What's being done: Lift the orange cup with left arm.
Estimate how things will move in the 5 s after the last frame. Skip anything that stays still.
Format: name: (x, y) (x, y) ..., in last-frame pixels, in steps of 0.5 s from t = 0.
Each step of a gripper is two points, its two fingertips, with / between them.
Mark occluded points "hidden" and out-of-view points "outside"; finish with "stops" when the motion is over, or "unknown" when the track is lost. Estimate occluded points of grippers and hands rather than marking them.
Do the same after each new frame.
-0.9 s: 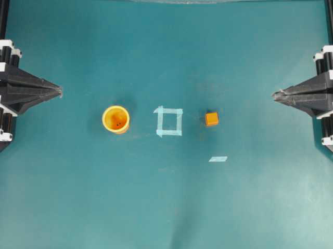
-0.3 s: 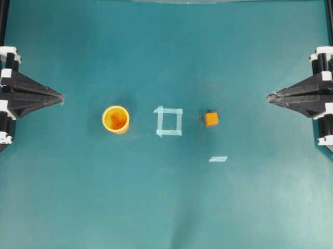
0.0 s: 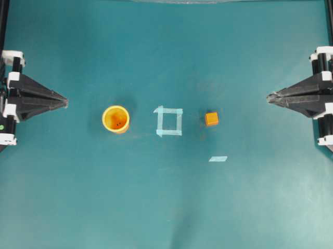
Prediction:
orange cup: (116, 120) (116, 120) (116, 120) (116, 120) (116, 120) (117, 119) (119, 118) (121, 118) (119, 116) (115, 111) (110, 103)
left gripper: (68, 101)/(68, 104) (83, 99)/(82, 125) (91, 104)/(91, 129) (99, 110)/(100, 134) (106, 112)/(107, 136) (111, 108)/(113, 134) (119, 107)/(122, 134) (125, 108)/(128, 133) (123, 104)/(127, 132) (120, 99)/(125, 128) (117, 91)/(121, 122)

